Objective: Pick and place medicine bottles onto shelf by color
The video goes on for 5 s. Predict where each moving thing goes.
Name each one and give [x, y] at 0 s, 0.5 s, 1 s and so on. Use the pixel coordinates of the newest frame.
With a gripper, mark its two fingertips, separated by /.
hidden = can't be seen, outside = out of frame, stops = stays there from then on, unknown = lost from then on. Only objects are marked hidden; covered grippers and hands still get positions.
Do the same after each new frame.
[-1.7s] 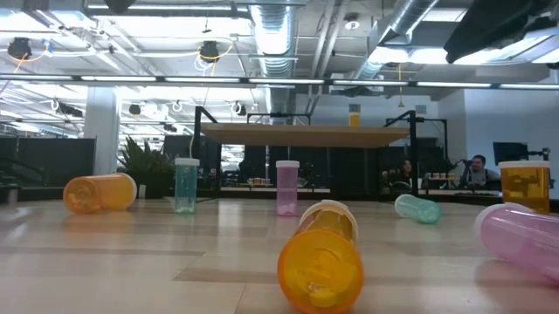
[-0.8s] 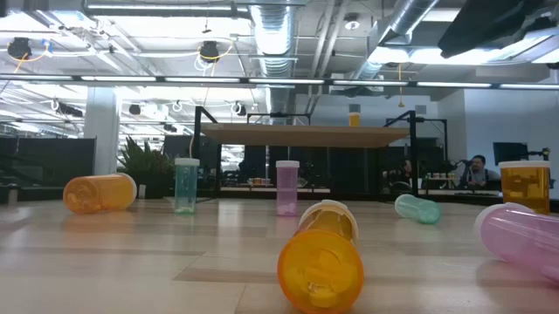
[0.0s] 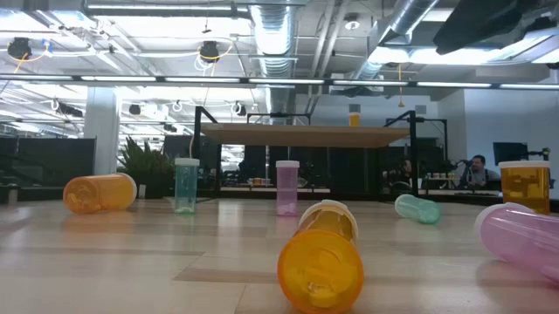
robot's left gripper: outside outside outside outside outside outside outside outside outside outside [40, 17]/outside

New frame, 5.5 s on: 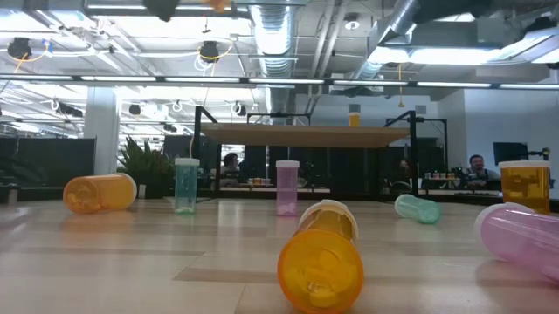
orange pill bottle with white cap: [217, 2] [256, 3] [275, 11] [291, 20] [300, 27] [300, 28] [301, 22] [302, 12] [303, 6] hidden hidden
robot's left gripper: outside outside [262, 6]/outside [289, 30]/[286, 20] [290, 28]/[286, 19] [290, 29]/[286, 19] [290, 29]/[286, 19] [287, 17]/[284, 5] outside outside outside
robot's right gripper: outside/[413, 21] [354, 38]/[352, 54] [369, 46]/[366, 66] [374, 27]/[366, 51] [330, 40]/[326, 59] [314, 27]/[310, 50] [313, 33]/[311, 45] [312, 27]/[310, 38] outside outside outside

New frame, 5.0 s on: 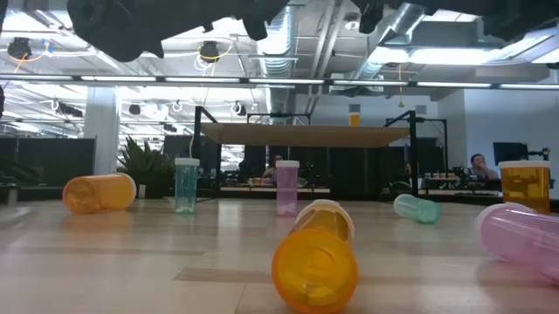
orange pill bottle with white cap: hidden hidden hidden hidden hidden hidden hidden [290, 95] [273, 148] [251, 215] [246, 215]
small pink pill bottle: [287, 188] [287, 188] [287, 188] [287, 188] [287, 188] [287, 188] [287, 188] [287, 188] [315, 197] [350, 207] [350, 207]
robot's right gripper: outside outside outside outside outside outside outside outside/[309, 3] outside/[308, 18] [309, 10]/[308, 34] [309, 19]/[309, 41]

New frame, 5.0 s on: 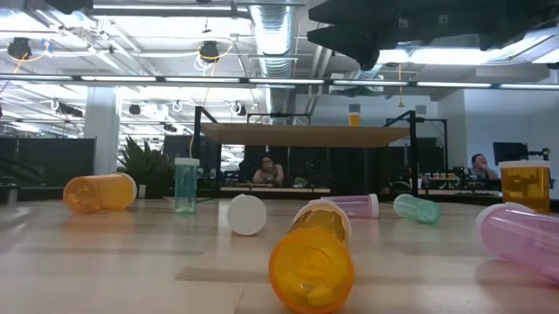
robot's right gripper: [309, 18]/[309, 40] [309, 22]/[309, 43] [318, 35]/[322, 56] [312, 33]/[319, 56] [272, 64]/[286, 82] [257, 97]/[279, 113] [219, 154]/[255, 161] [234, 169]/[274, 175] [231, 192]/[274, 196] [233, 209]/[277, 210] [285, 224]/[323, 219]

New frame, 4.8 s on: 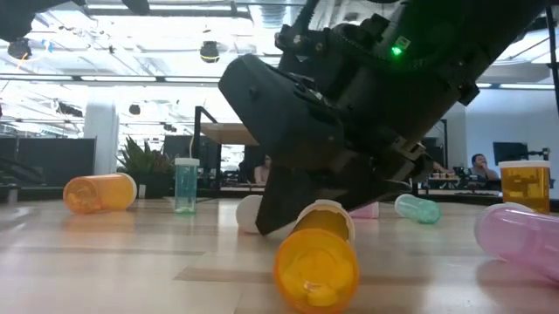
orange pill bottle with white cap: [257, 214] [259, 213] [259, 213] [259, 213] [257, 212] [258, 212] [265, 211] [272, 211] stops
robot's right gripper: [271, 225]/[310, 221] [304, 206]/[340, 203] [251, 173]/[293, 179] [249, 173]/[291, 179] [250, 203]/[293, 205] [252, 207]/[292, 209] [261, 207]/[285, 208] [263, 207]/[283, 207] [263, 194]/[282, 192] [272, 167]/[281, 158] [264, 128]/[270, 120]

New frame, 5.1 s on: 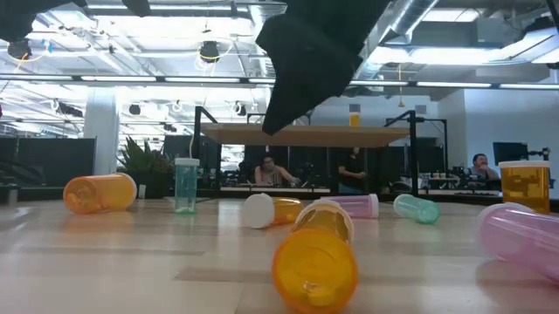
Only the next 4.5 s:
orange pill bottle with white cap: [273, 211] [273, 211] [273, 211] [273, 211] [273, 211] [273, 211] [272, 211] [265, 211] [246, 210] [249, 210]
robot's right gripper: [271, 131]/[277, 123] [300, 164]/[304, 158] [316, 123]/[314, 122] [312, 136]/[301, 128] [287, 123]/[279, 120] [262, 120]/[256, 117] [288, 155]/[275, 150] [296, 204]/[278, 194] [279, 197]/[266, 190] [268, 231]/[254, 216]

